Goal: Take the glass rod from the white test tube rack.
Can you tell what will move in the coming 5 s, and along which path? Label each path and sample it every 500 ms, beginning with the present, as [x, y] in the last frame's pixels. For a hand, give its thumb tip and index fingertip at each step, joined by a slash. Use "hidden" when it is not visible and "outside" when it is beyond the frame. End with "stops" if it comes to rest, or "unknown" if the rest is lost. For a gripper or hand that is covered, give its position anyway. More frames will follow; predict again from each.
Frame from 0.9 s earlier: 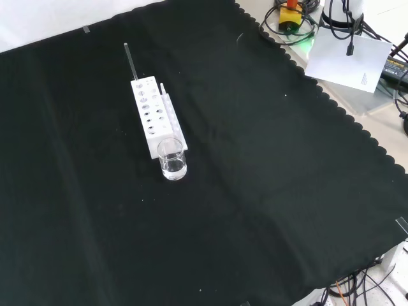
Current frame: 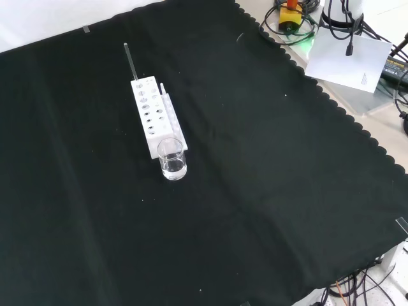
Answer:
white five-fingered robot hand: outside outside outside outside outside [125, 18]/[74, 4] [126, 26]/[77, 15] [130, 35]/[85, 27] [134, 44]/[93, 40] [133, 50]/[103, 48] [132, 55]/[111, 53]

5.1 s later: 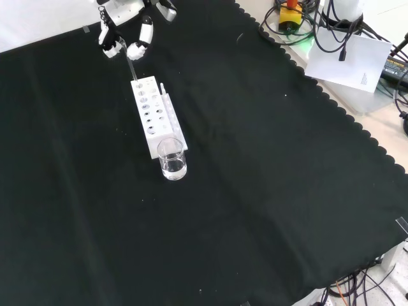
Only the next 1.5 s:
clear glass rod: [134, 73] [133, 73] [132, 73] [129, 57]
white five-fingered robot hand: [132, 55]/[112, 54] [131, 57]/[115, 58] [128, 54]/[119, 55] [128, 36]/[118, 38]

